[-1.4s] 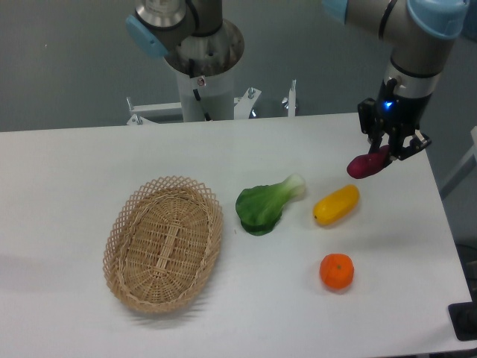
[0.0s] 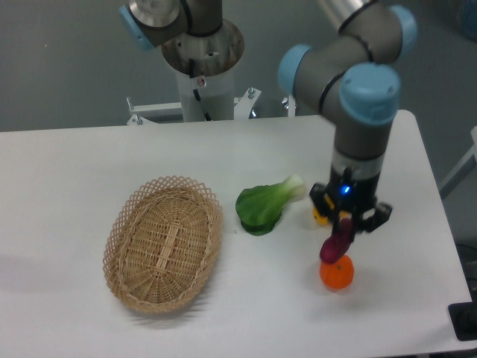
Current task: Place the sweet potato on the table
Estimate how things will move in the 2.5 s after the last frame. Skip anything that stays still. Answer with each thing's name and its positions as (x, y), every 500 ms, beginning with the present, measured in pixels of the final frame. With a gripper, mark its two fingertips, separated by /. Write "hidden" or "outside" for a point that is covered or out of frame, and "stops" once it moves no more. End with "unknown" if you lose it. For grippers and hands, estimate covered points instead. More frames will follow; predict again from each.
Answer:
purple sweet potato: (337, 241) (296, 272) (271, 288) (267, 286) stops
gripper: (350, 238)/(339, 234) (303, 280)/(293, 276) (278, 284)/(270, 280) (287, 287)/(259, 272) (302, 288)/(263, 269) (395, 260)/(349, 243)

